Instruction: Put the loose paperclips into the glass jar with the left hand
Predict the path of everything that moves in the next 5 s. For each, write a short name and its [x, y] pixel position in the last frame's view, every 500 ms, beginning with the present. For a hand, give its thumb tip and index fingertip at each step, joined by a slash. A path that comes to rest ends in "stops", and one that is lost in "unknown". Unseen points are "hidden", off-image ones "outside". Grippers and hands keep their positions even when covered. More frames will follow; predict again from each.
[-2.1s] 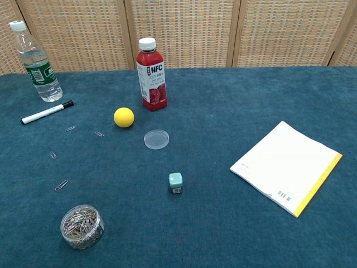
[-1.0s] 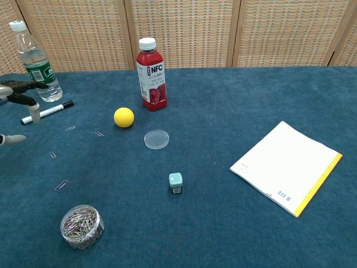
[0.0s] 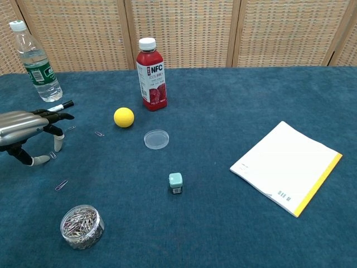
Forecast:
metal paperclip: [53, 155] [53, 155] [49, 156] [49, 152] [55, 159] [66, 187] [78, 219] stops
five-fingered robot hand: [49, 158]/[57, 151] [53, 158]/[60, 152] [52, 157]/[53, 155] [52, 154]/[50, 151] [58, 160]/[56, 158] [64, 188]/[68, 183] [68, 219]/[83, 209] [69, 190]/[105, 166] [52, 156]/[75, 167] [54, 163]/[76, 175] [52, 173]/[74, 184]

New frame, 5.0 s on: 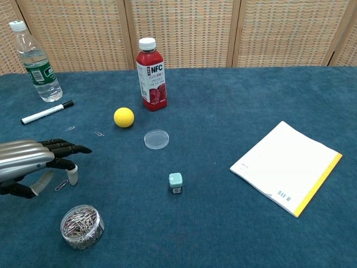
metal paperclip: [61, 185] [57, 186] [54, 188] [54, 188] [54, 188] [54, 188] [54, 188] [53, 188] [52, 190] [51, 187] [54, 179]
five-fingered robot hand: [52, 173]/[74, 184] [38, 171]/[59, 184] [28, 174]/[58, 155] [33, 186]/[53, 170] [42, 186]/[54, 178] [46, 189]/[56, 181] [48, 192]/[56, 184] [50, 192]/[57, 186] [51, 192]/[55, 187] [50, 188]/[53, 184] [52, 180]/[55, 177]

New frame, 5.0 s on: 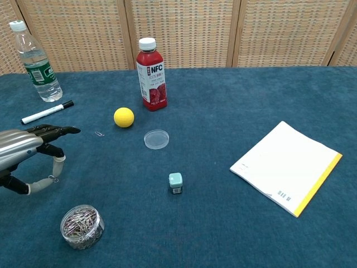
metal paperclip: [54, 179] [65, 200] [69, 215] [73, 219] [75, 223] stops
five-fingered robot hand: [52, 180]/[55, 177] [62, 202]/[68, 198] [66, 217]/[73, 213] [66, 217]/[88, 199] [63, 201]/[93, 173] [58, 148]/[76, 131] [74, 122]/[80, 114] [90, 127]/[94, 122] [98, 135]/[101, 131] stops

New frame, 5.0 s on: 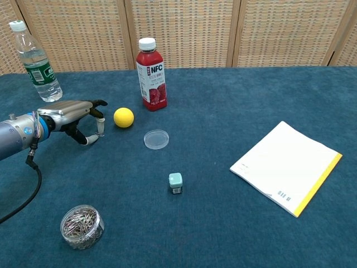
metal paperclip: [99, 134] [99, 135] [98, 136] [98, 136] [98, 136] [98, 136] [98, 136] [97, 137] [96, 137] [93, 138] [91, 138]
five-fingered robot hand: [98, 136]/[100, 133] [96, 137]/[100, 134] [95, 138]/[99, 135] [95, 137]/[99, 135] [95, 136]/[99, 136] [95, 136]/[100, 136] [96, 136]/[99, 136] [96, 138]/[98, 136] [95, 139]/[98, 136] [94, 140]/[94, 138] [93, 140]/[90, 138]

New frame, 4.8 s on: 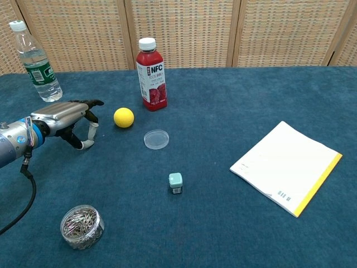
metal paperclip: [91, 140] [91, 136] [92, 134] [75, 183] [75, 209] [80, 220] stops
five-fingered robot hand: [93, 141]/[90, 139] [93, 138]/[90, 136] [94, 136]/[90, 134] [78, 184]/[74, 182] [77, 211]/[72, 208] [79, 218]/[94, 207] [76, 197]/[101, 178] [61, 153]/[81, 133] [51, 123]/[63, 113] [55, 120]/[64, 117] [63, 126]/[72, 123]

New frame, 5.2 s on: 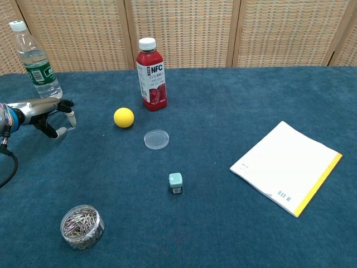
metal paperclip: [70, 128] [68, 130] [69, 131] [69, 131] [69, 131] [69, 131] [68, 132] [65, 133] [64, 128] [70, 125] [83, 165]
five-fingered robot hand: [66, 129]/[74, 126] [63, 135]/[73, 133] [55, 126]/[62, 119] [55, 127]/[60, 120] [59, 133]/[65, 125] [65, 135]/[71, 128] [67, 134]/[70, 130] [67, 135]/[66, 132] [66, 130]/[63, 128] [71, 127]/[69, 124] [85, 166]/[81, 163]

